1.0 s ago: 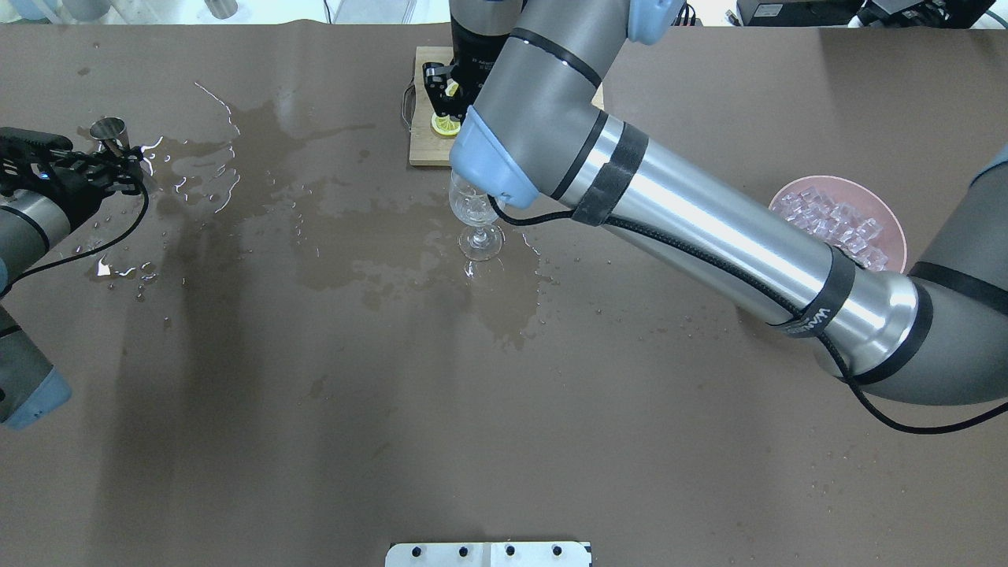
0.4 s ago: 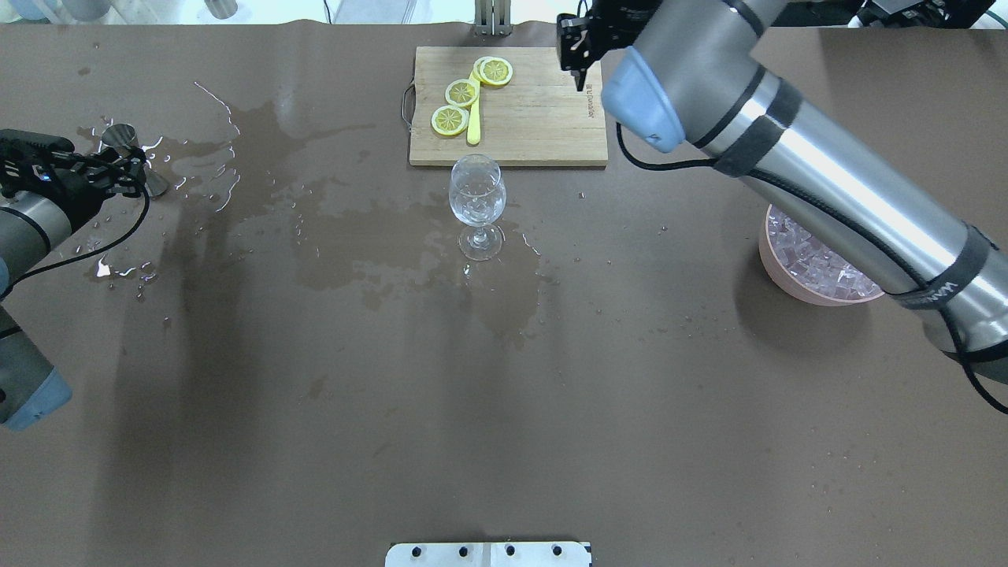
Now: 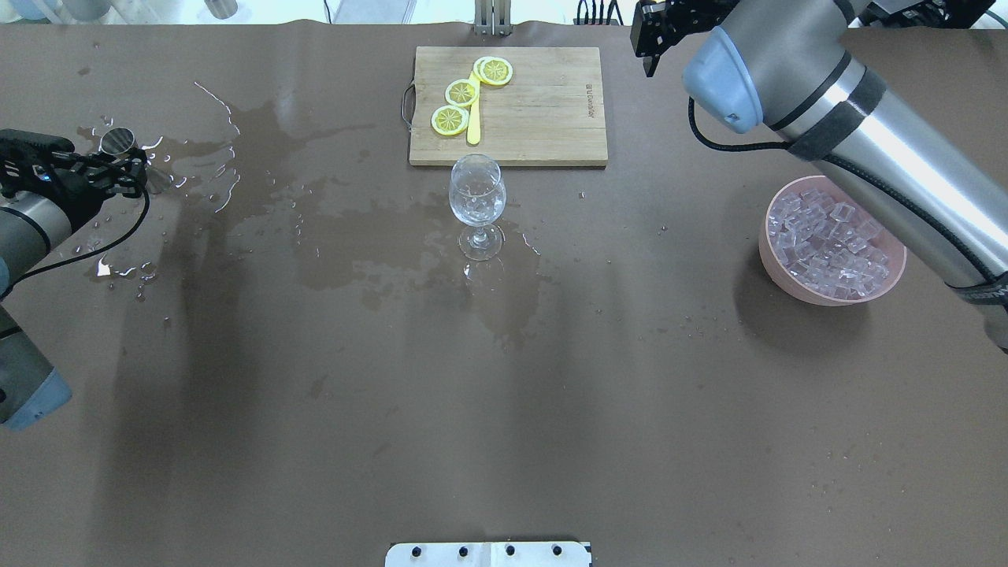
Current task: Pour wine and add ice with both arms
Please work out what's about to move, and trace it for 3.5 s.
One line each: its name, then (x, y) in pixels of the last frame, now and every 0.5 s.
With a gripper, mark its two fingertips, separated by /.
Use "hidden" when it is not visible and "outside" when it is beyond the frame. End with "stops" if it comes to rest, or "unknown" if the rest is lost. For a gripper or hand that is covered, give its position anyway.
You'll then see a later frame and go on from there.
robot's left gripper: (118, 149)/(146, 154) (111, 144)/(155, 151) (86, 130)/(142, 138) (35, 100)/(93, 105) outside/(19, 75) outside outside outside
robot's right gripper: (649, 76)/(700, 68) (701, 71)/(766, 60) (788, 88)/(851, 77) (894, 114)/(955, 101) outside outside outside outside

